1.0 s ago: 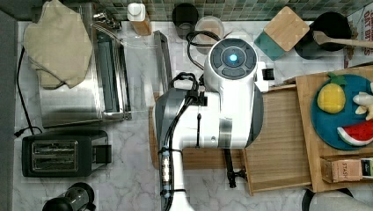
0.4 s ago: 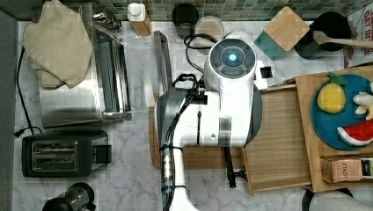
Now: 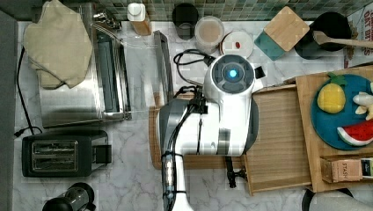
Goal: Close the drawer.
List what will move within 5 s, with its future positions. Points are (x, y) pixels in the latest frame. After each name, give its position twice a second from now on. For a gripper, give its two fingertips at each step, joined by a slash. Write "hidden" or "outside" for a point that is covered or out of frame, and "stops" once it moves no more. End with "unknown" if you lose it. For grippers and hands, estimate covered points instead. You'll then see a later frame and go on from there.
wooden drawer with black handle: (273, 139) (273, 139) (273, 139) (273, 139) (273, 139) (274, 139) (277, 138) (287, 137) (309, 134) (331, 130) (332, 130)
gripper: (218, 104)/(213, 102) (212, 120)/(206, 119) (210, 121)/(205, 121) (203, 139)/(198, 139) (203, 142)/(199, 143) (216, 142)/(212, 143) (224, 139)/(219, 140) (232, 135)/(228, 136) (256, 128)/(252, 128) (281, 128)/(276, 128) (281, 128)/(276, 128)

